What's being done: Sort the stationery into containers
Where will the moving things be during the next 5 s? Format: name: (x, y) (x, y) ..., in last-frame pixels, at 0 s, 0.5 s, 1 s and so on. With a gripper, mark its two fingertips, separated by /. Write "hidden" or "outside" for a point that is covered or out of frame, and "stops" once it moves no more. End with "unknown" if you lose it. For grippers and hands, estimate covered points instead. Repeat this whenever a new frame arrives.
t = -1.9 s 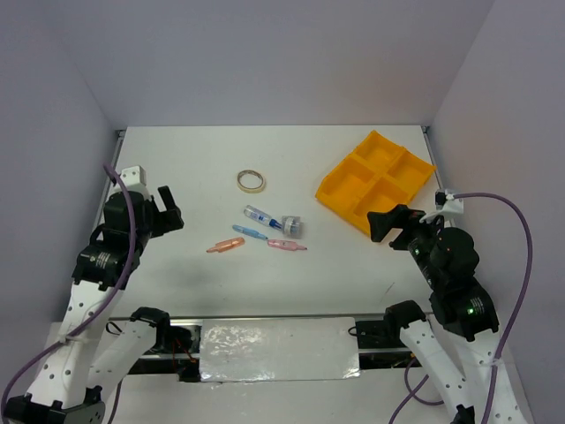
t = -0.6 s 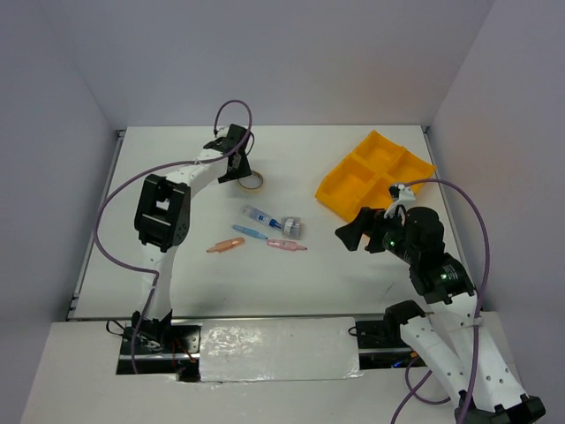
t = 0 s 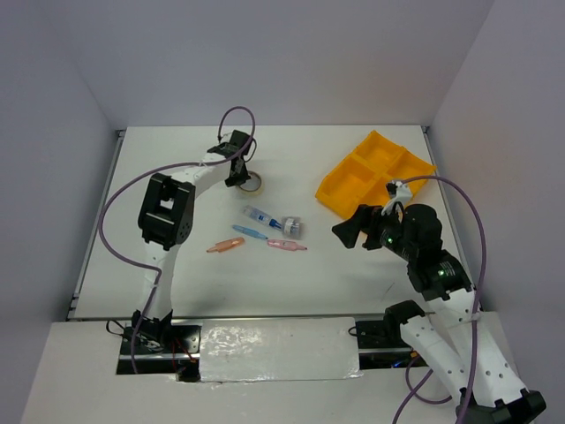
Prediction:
beige tape roll: (250, 182) (290, 170) (293, 185) (295, 192) (310, 176) (366, 143) (368, 146) (369, 150) hidden hidden (373, 160)
robot's left gripper: (237, 183)/(237, 183) (275, 165)/(275, 165) (282, 183)/(282, 183) (283, 187)/(283, 187) (242, 181)/(274, 181) (208, 220)/(240, 221) (216, 233)/(247, 237) (218, 234)/(248, 240) (217, 233)/(248, 239) (229, 231)/(259, 236) (258, 219)/(286, 224)
robot's right gripper: (333, 227)/(357, 225) (317, 206)/(337, 207) (306, 194)/(322, 194) (299, 197)/(302, 197) (321, 175)/(325, 176) (369, 147)/(372, 151) (381, 140)/(383, 143) (371, 136)/(383, 151) (371, 124)/(388, 141) (302, 184)/(328, 186) (345, 195)/(373, 205)

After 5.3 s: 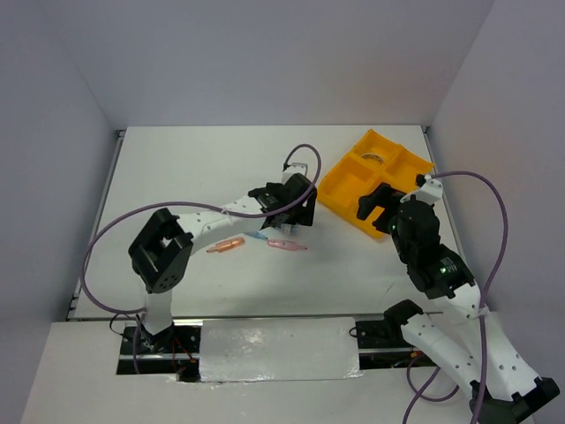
small clear jar of paper clips: (292, 227) hidden hidden (318, 217) (320, 222) (314, 219) (314, 220) (313, 220) (313, 221) hidden hidden
robot's left gripper: (278, 212)/(306, 216) (281, 223)/(301, 227) (288, 225)/(306, 228) (310, 210)/(324, 210) (314, 225)/(325, 222) (309, 223)/(320, 219) (309, 224)/(320, 220) (307, 224)/(319, 220) (303, 221)/(321, 214) (253, 192)/(277, 180) (205, 199)/(235, 195)
robot's right gripper: (361, 198)/(390, 209) (355, 204)/(384, 212) (344, 209)/(373, 212) (326, 223)/(349, 208) (313, 227)/(335, 211) (304, 231)/(327, 212) (301, 226)/(320, 210) (303, 225)/(318, 213) (303, 225)/(319, 213) (314, 218)/(333, 212) (387, 148)/(405, 157)

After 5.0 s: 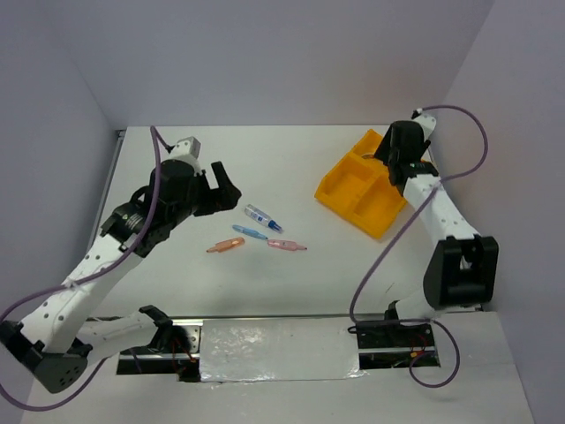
robot's left gripper: (208, 197)/(238, 192) (177, 228)/(210, 230) (182, 228)/(215, 232) (185, 229)/(217, 233) (186, 229)/(218, 233) (203, 212)/(234, 210) (243, 195)/(269, 185) (247, 207)/(268, 195) (249, 213)/(269, 204) (257, 215)/(269, 208) (262, 211)/(272, 206)
robot's right gripper: (384, 151)/(403, 160) (404, 153)/(421, 163) (406, 161)/(422, 170) (405, 161)/(422, 170) (401, 155)/(424, 168) (350, 141)/(379, 148) (347, 198)/(373, 203) (348, 200)/(373, 203) (342, 206)/(366, 208) stops

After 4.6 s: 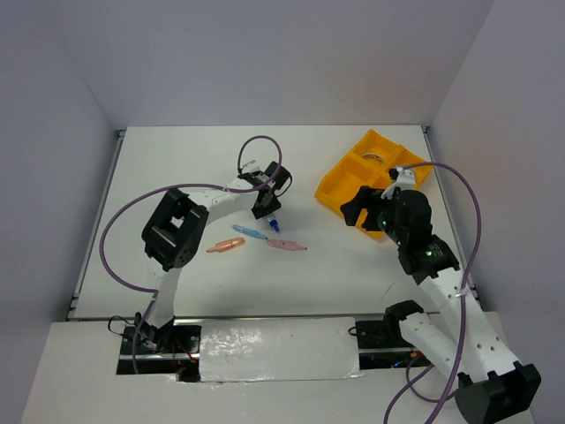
clear glue bottle with blue cap: (269, 216) (269, 209) (302, 192) (336, 176) (342, 178) (342, 184) stops
robot's left gripper: (260, 213)/(270, 208) (262, 203)/(273, 199) (318, 151)/(328, 156) (341, 164)/(349, 170) (346, 166)/(354, 172) (339, 160)/(360, 173) (282, 122)/(314, 125) (191, 220)/(223, 216) (189, 232)/(221, 236) (199, 231)/(229, 237) (211, 230)/(240, 232)
robot's right gripper: (342, 206)/(367, 208) (345, 207)/(371, 209) (348, 211)/(373, 212) (351, 212)/(377, 213) (352, 213)/(378, 214) (352, 214)/(378, 214) (333, 219)/(359, 217) (289, 246)/(310, 234) (283, 250)/(296, 235) (288, 247)/(292, 241) (292, 237)/(297, 231)

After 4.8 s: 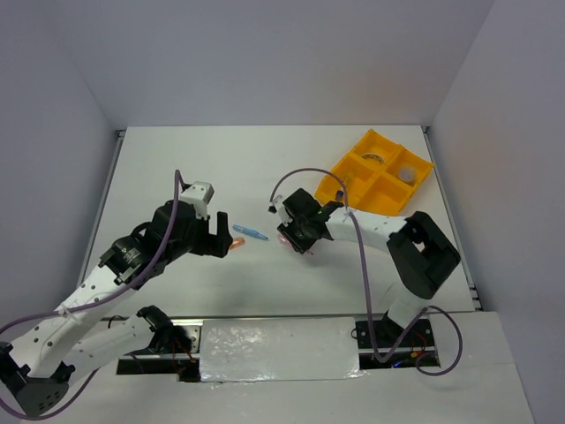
pink highlighter: (294, 245) (278, 235) (267, 228) (267, 226) (269, 224) (274, 233) (280, 245) (284, 251) (285, 250) (284, 245) (277, 236)
robot's left gripper: (201, 231)/(231, 238) (243, 213)/(264, 211) (258, 209)/(269, 207) (260, 210)/(271, 209) (266, 210)/(269, 210) (274, 219)/(276, 222) (282, 227)/(282, 230) (288, 234)/(288, 236) (289, 231)/(289, 233) (288, 228)/(288, 230) (278, 217)/(280, 221)
robot's right gripper: (296, 249)/(301, 243) (270, 234)/(277, 228) (267, 238)/(274, 232) (267, 233)/(274, 227) (263, 235)/(279, 224) (283, 237)/(299, 218) (295, 279)/(297, 248) (289, 271)/(291, 239) (284, 263)/(284, 255) (286, 263)/(286, 256) (281, 256)/(282, 252)

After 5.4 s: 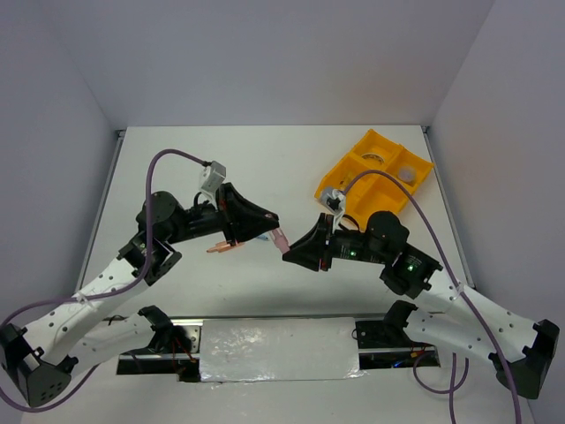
pink highlighter: (277, 235) (278, 232) (279, 234) (277, 230) (281, 219) (307, 187) hidden hidden (377, 204) stops
robot's left gripper: (278, 218)/(279, 222) (280, 214)/(281, 218) (283, 219)/(283, 224) (282, 214)/(283, 219) (279, 205)/(293, 223) (239, 179)/(268, 183) (197, 204)/(230, 205) (196, 222)/(228, 224) (195, 229)/(228, 228) (181, 227)/(214, 231) (190, 227)/(221, 235)
robot's right gripper: (282, 254)/(284, 250) (282, 251)/(283, 248) (280, 248)/(280, 243) (275, 242)/(275, 237) (278, 236)/(279, 232) (316, 197)/(320, 196) (382, 201)/(386, 203) (372, 194)/(390, 203) (284, 210)/(303, 198) (251, 227)/(259, 212) (249, 235)/(254, 223)

